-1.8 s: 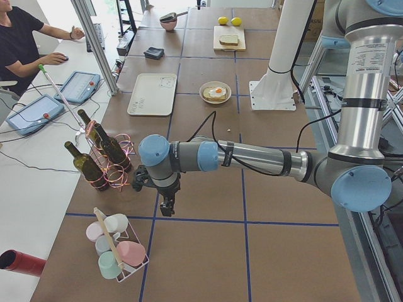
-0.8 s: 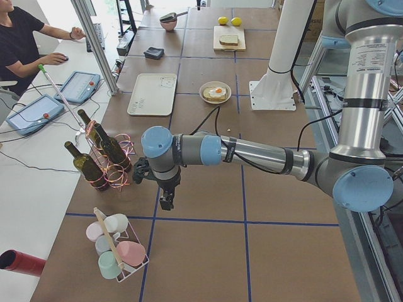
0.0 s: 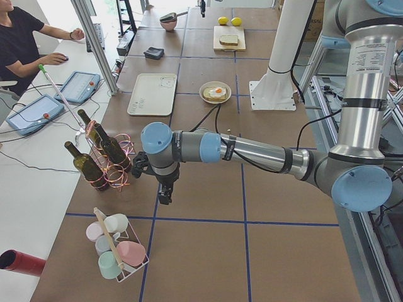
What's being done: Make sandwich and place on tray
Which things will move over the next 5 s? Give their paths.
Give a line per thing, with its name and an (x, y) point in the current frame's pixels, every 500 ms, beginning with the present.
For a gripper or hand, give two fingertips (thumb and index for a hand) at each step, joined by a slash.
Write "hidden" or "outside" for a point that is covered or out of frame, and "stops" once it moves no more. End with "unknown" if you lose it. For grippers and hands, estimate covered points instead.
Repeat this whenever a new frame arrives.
plain bread slice: (229, 40) (229, 40) (229, 40) (229, 40) (229, 40) (229, 40) (227, 41) (226, 42) (224, 44) (219, 56) (217, 75)
hand on the right: (79, 29)/(84, 35) (58, 18)/(59, 20) (37, 8)/(35, 5) (32, 6)/(28, 2) (31, 6)/(27, 2) stops
robot's left gripper: (169, 201)/(176, 179) (166, 190)/(175, 170) (164, 186)/(172, 166) (164, 183)/(172, 163) stops
robot's right gripper: (205, 19)/(204, 16) (210, 29)/(209, 26) (222, 36)/(221, 32) (227, 35)/(226, 32) (229, 38)/(229, 35) (231, 39)/(231, 38) (231, 39)/(231, 39) (231, 38)/(231, 38) (229, 39)/(229, 39) (220, 50)/(220, 50) (220, 75)/(220, 75)

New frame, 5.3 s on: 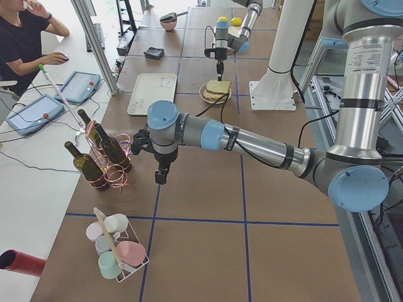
hand on the right: (29, 8)/(25, 1) (47, 16)/(46, 13) (65, 24)/(67, 25) (80, 32)/(84, 35) (81, 36)/(86, 39) stops
robot's left gripper: (164, 181)/(172, 161) (164, 182)/(172, 162) (164, 182)/(172, 162) (164, 177)/(172, 158) (183, 146)/(187, 130) (213, 109)/(212, 100) (221, 103)/(219, 96) (222, 104)/(221, 98) (220, 106)/(219, 101) stops
robot's right gripper: (221, 82)/(221, 82) (219, 83)/(219, 83) (219, 84)/(219, 84) (218, 83)/(219, 83) (211, 69)/(212, 70) (198, 60)/(201, 59) stops

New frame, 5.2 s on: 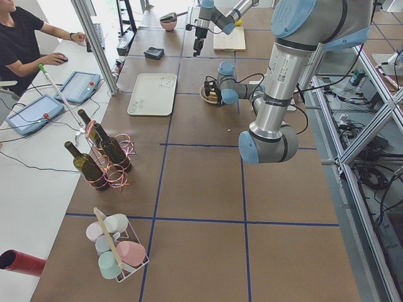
plain bread slice: (216, 88) (213, 83) (204, 78) (184, 73) (167, 76) (155, 80) (153, 84) stops
round cream plate: (215, 93) (212, 88) (204, 82) (185, 77) (169, 80) (157, 84) (155, 88) stops
bread slice with fried egg: (215, 93) (212, 88) (204, 83) (185, 77) (169, 81) (157, 85) (156, 88) stops
robot's left gripper: (219, 104)/(219, 103) (218, 100)/(218, 99) (212, 92)/(212, 92) (194, 86)/(193, 85) (172, 86)/(172, 86) (167, 92)/(166, 91) (165, 95)/(165, 95) (167, 97)/(164, 93) (170, 96)/(167, 93) (184, 102)/(181, 96) (188, 135)/(188, 125)
robot's right gripper: (196, 58)/(200, 57) (197, 57)/(200, 56) (198, 55)/(201, 54) (201, 53)/(204, 52) (203, 50)/(206, 49) (204, 50)/(207, 49) (204, 50)/(207, 49) (204, 50)/(207, 49) (204, 50)/(207, 49) (201, 41)/(204, 40) (201, 28)/(201, 23)

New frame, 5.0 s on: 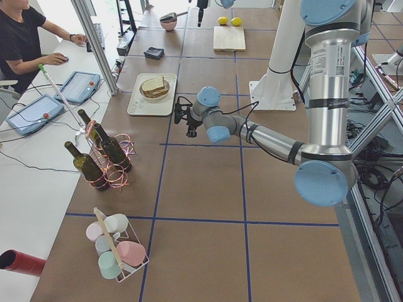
robot's left gripper: (188, 136)/(188, 126) (175, 182)/(185, 165) (171, 207)/(182, 188) (188, 215)/(196, 194) (193, 211)/(200, 189) (189, 211)/(196, 190) (189, 213)/(196, 191) (191, 214)/(197, 192) (191, 214)/(196, 191) (186, 213)/(191, 190) (185, 213)/(190, 191)
robot's right gripper: (201, 28)/(201, 23) (206, 13)/(205, 8) (207, 10)/(206, 6) (208, 11)/(206, 6) (207, 11)/(206, 6) (207, 12)/(205, 7) (206, 10)/(205, 5) stops

